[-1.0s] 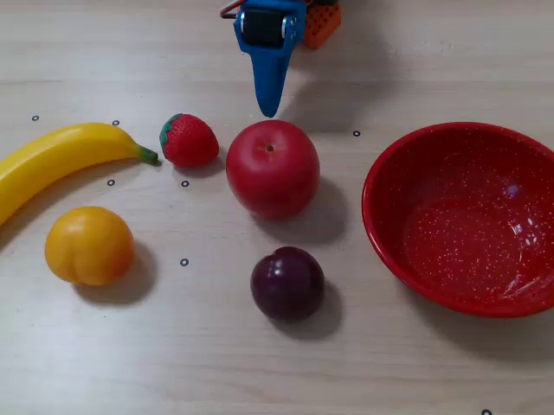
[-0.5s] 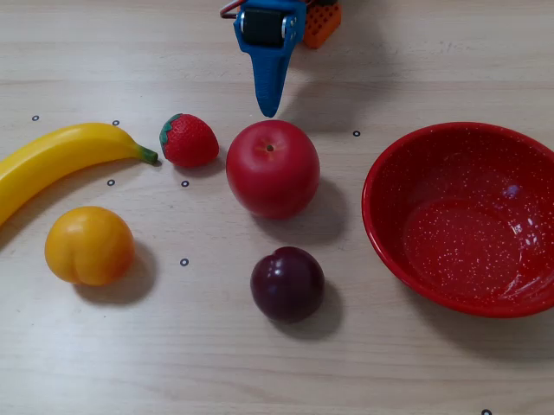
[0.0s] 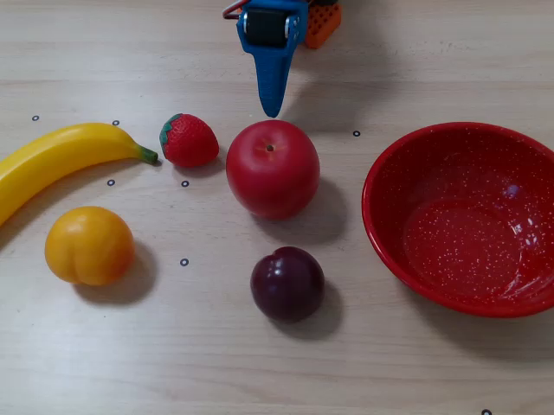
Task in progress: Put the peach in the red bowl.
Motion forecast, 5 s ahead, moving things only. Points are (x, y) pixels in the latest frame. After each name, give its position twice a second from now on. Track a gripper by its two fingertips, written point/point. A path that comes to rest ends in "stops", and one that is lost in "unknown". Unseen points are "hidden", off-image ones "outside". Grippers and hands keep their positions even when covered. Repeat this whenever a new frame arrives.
yellow-orange peach: (89, 246) (89, 246) (89, 246) (89, 246) (89, 246) (89, 246) (89, 246) (89, 246) (89, 246) (89, 246) (72, 187)
blue gripper: (272, 115)/(274, 107) (269, 104)/(271, 98) (188, 67)/(193, 61) (134, 156)/(149, 123) (80, 246)/(106, 186) (64, 276)/(96, 206) (58, 291)/(96, 216) (54, 303)/(95, 223) (55, 306)/(95, 224) (68, 296)/(95, 222) (36, 235)/(81, 170)

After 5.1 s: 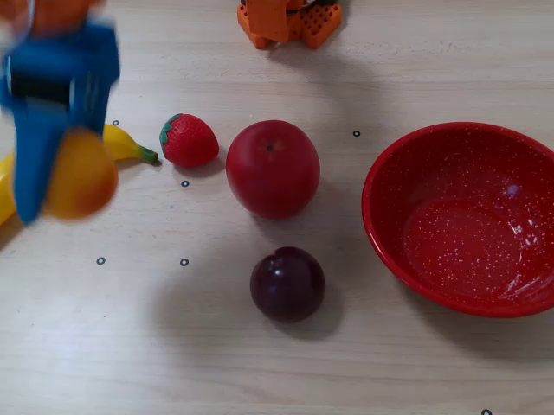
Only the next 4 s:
yellow-orange peach: (68, 173) (317, 9) (416, 141) (431, 175) (445, 209) (459, 243) (445, 250) stops
blue gripper: (28, 220)/(78, 157) outside (434, 193)/(411, 128) outside outside outside (281, 98)/(281, 90) (285, 118)/(285, 110) (285, 118)/(285, 110)

